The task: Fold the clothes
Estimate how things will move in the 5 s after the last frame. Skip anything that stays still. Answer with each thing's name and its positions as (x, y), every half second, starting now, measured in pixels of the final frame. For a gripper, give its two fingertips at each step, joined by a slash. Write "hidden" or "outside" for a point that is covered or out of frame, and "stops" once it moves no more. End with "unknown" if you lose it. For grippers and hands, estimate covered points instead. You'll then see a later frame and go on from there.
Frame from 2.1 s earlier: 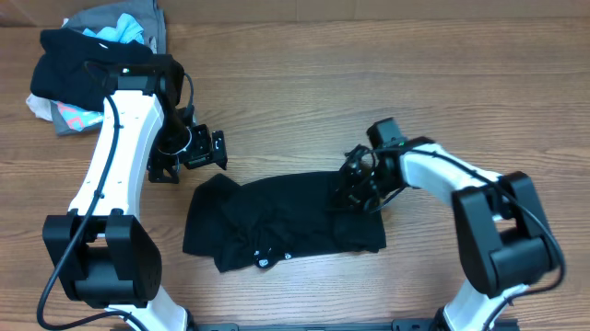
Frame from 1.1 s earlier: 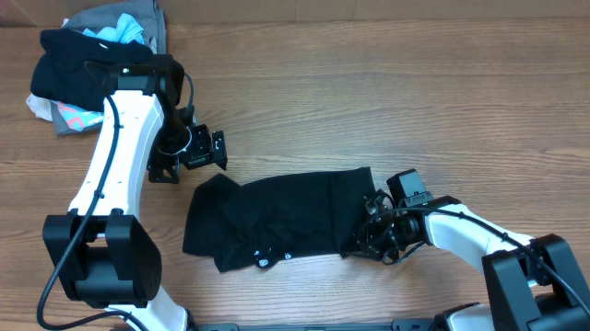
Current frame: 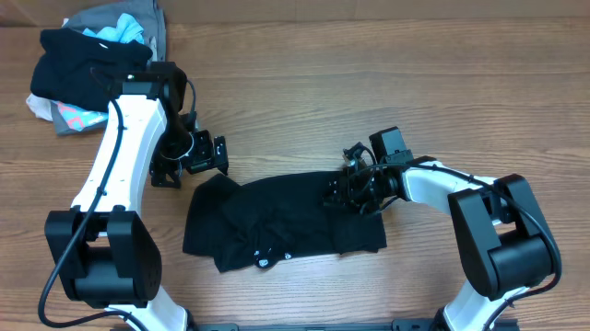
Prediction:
robot's left gripper: (181, 186)/(225, 173) (180, 186)/(225, 174) (180, 188)/(225, 175) (178, 184)/(222, 172) (154, 202)/(192, 181) (177, 227)/(208, 206) (193, 225)/(219, 205) (197, 224)/(220, 207) (212, 210)/(233, 202) (219, 211)/(241, 207) (214, 212)/(241, 211)
robot's right gripper: (318, 198)/(324, 202) (316, 162)/(326, 165) (316, 182)/(325, 185) (339, 141)/(363, 145) (370, 161)/(417, 166) (373, 168)/(422, 172) stops

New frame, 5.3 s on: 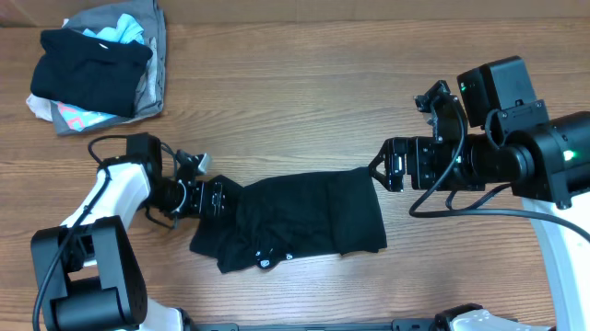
black shirt: (289, 217) (287, 217) (287, 217) (288, 217) (289, 217) (292, 218) (295, 218) (255, 191) (242, 180) (253, 183) (266, 186)
robot's left gripper: (205, 211)/(236, 207) (182, 195)/(217, 190) (181, 196)/(212, 196) (201, 207)/(225, 210) (216, 215)/(235, 219) (231, 215)/(248, 224) (242, 220)/(243, 220) (198, 168)/(198, 168) (209, 140)/(209, 140) (270, 162)/(272, 162) (296, 187)/(302, 188)

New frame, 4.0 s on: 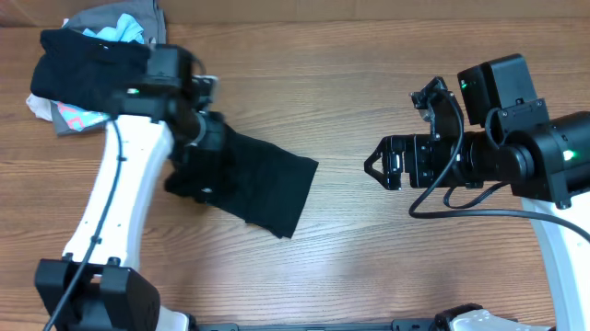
black shirt: (242, 179) (254, 183) (266, 187) stops
robot's left gripper: (214, 141)/(214, 141) (273, 164)/(274, 165) (297, 187)/(306, 189) (307, 165)/(342, 173) (274, 155)/(313, 160) (280, 168)/(317, 166) (288, 159)/(331, 146) (319, 153)/(339, 145) (323, 177)/(353, 172) (272, 164)/(324, 172) (240, 177)/(285, 191)

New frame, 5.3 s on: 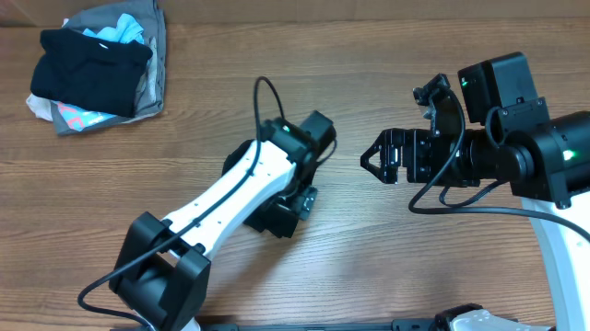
black shirt: (265, 187) (265, 187) (271, 195) (273, 198) (273, 198) (273, 198) (273, 197) (272, 197) (273, 196) stops
robot's left gripper: (255, 192)/(295, 210) (262, 224)/(295, 242) (302, 232)/(318, 240) (309, 216)/(345, 233) (248, 163)/(291, 162) (159, 180)/(202, 155) (152, 205)/(196, 183) (153, 217)/(196, 197) stops
robot's right gripper: (364, 166)/(411, 167) (364, 167)/(411, 168) (364, 166)/(411, 168) (364, 164)/(410, 166) (387, 129)/(428, 142) (338, 147)/(353, 150) (301, 178)/(305, 178) (303, 182)/(303, 182) (288, 158)/(288, 158) (327, 168)/(328, 168) (321, 143)/(323, 144)

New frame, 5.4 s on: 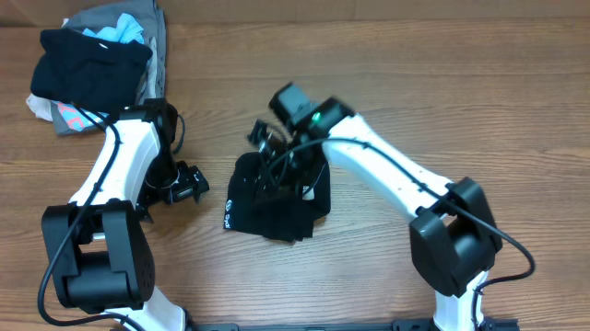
robot's right gripper: (253, 199)/(255, 199) (288, 210)/(294, 211) (292, 193)/(298, 195) (257, 161)/(265, 162) (244, 207)/(249, 208) (235, 169)/(250, 172) (238, 150)/(253, 154) (240, 171)/(247, 174) (262, 127)/(278, 132) (264, 191)/(277, 192) (274, 197)/(287, 200)

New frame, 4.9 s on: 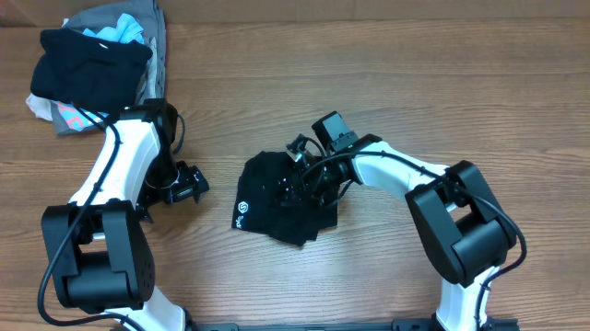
robot's left gripper: (153, 222)/(196, 202) (171, 219)/(213, 199) (181, 199)/(228, 185) (178, 223)/(230, 224) (165, 241)/(218, 241) stops
robot's right gripper: (272, 201)/(284, 203) (307, 163)/(337, 162) (416, 217)/(450, 221) (492, 273)/(531, 287) (498, 263)/(537, 282) (498, 263)/(537, 282) (507, 259)/(545, 285) (513, 235)/(547, 263) (415, 196)/(451, 202) (410, 191)/(450, 185) (421, 185)/(466, 183)

